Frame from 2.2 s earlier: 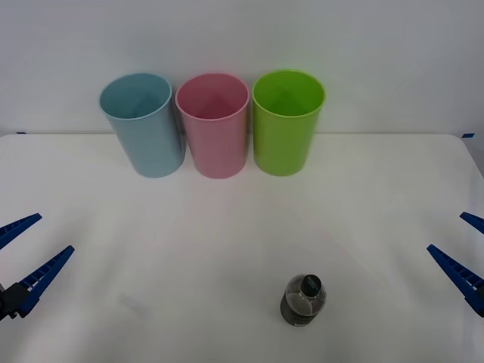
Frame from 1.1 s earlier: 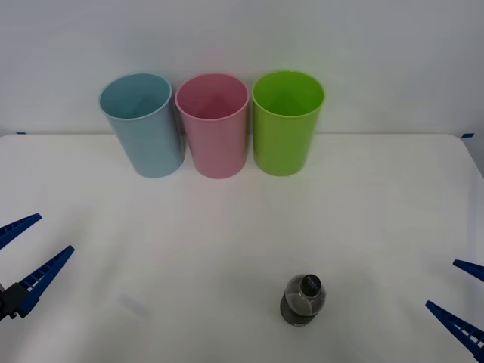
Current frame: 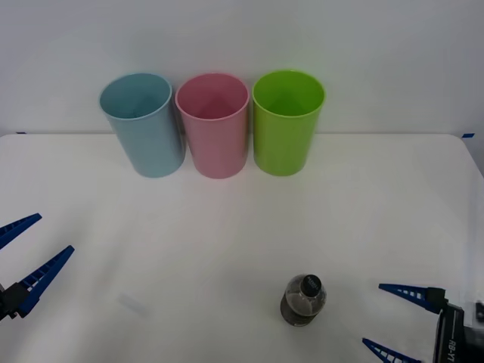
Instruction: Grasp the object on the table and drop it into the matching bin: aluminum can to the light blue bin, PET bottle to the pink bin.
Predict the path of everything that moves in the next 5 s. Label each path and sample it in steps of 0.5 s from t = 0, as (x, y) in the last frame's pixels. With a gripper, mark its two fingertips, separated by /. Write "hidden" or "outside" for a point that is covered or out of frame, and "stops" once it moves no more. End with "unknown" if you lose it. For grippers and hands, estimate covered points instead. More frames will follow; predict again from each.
PET bottle with black cap: (303, 300) (303, 300) (303, 300) (303, 300) (303, 300) (304, 297) (306, 279) (308, 262) (309, 228) (310, 169) (292, 112)
robot's right gripper: (368, 339)/(383, 288) (333, 335)/(349, 285) (308, 330)/(325, 282) (290, 328)/(308, 279) (278, 323)/(298, 275) (278, 319)/(296, 274) (287, 298)/(291, 287) (289, 280)/(294, 270) (290, 227)/(296, 217) (288, 168)/(294, 160) (271, 98)/(279, 93)

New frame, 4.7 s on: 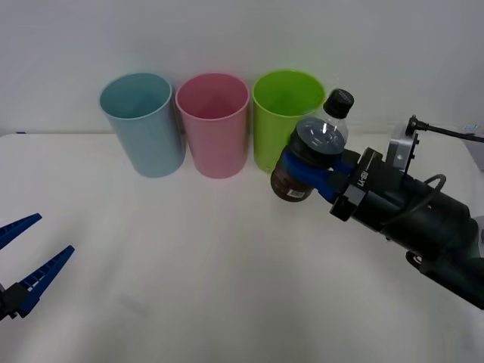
PET bottle with black cap: (310, 149) (283, 93) (256, 55) (232, 42) (215, 49) (214, 85) (213, 106) hidden hidden hidden hidden
robot's right gripper: (286, 148)/(292, 140) (259, 78)/(267, 73) (237, 51)/(246, 47) (214, 35)/(224, 33) (197, 38)/(207, 36) (190, 41)/(210, 37) (178, 43)/(221, 35) (188, 53)/(229, 42) (218, 87)/(256, 70) (258, 150)/(293, 123) (305, 211)/(333, 175)

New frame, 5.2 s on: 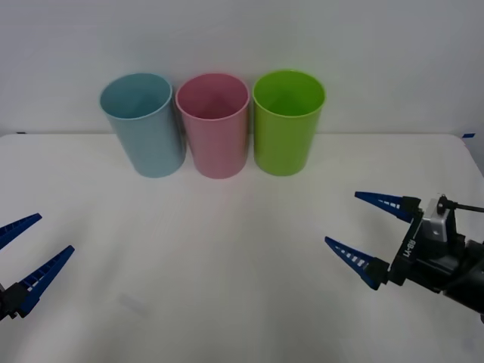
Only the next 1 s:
robot's right gripper: (324, 231)/(351, 191) (374, 282)/(398, 236) (407, 296)/(434, 252)

